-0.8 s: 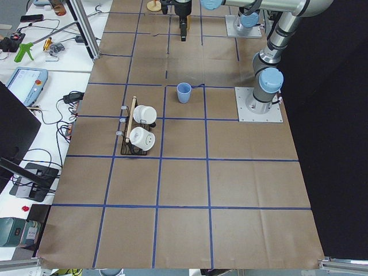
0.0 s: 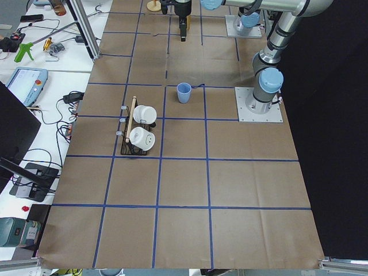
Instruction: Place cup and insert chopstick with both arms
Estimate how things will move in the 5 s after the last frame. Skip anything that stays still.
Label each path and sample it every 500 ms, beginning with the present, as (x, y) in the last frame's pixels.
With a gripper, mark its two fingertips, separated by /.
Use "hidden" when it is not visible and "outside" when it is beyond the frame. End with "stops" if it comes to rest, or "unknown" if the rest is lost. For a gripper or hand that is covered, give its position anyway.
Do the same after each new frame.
light blue cup: (184, 93) (184, 93) (184, 93) (184, 93) (184, 93) (181, 84) (176, 70) (172, 57) (170, 51) stops
right gripper: (183, 41)/(183, 39) (182, 45)/(182, 42) (182, 55)/(182, 52) (182, 70)/(182, 66) (182, 84)/(182, 80) (179, 81)/(179, 77) (175, 66)/(175, 63) (171, 52)/(171, 50) (170, 46)/(170, 43) (170, 47)/(170, 44) (171, 42)/(171, 39)

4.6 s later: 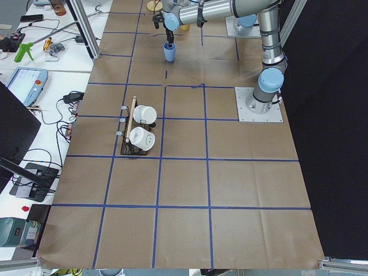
pink chopstick: hidden hidden hidden hidden (159, 21) (161, 31) (162, 37) (162, 40) (163, 43) stops
right gripper: (170, 47)/(170, 44) (171, 41)/(171, 38) (173, 35)/(173, 32) (175, 37)/(175, 34) (178, 41)/(178, 38) stops
left gripper: outside outside outside outside (149, 6)/(149, 4) (151, 19)/(151, 17) (151, 22)/(151, 20) (151, 19)/(151, 17) (150, 16)/(151, 14) outside outside

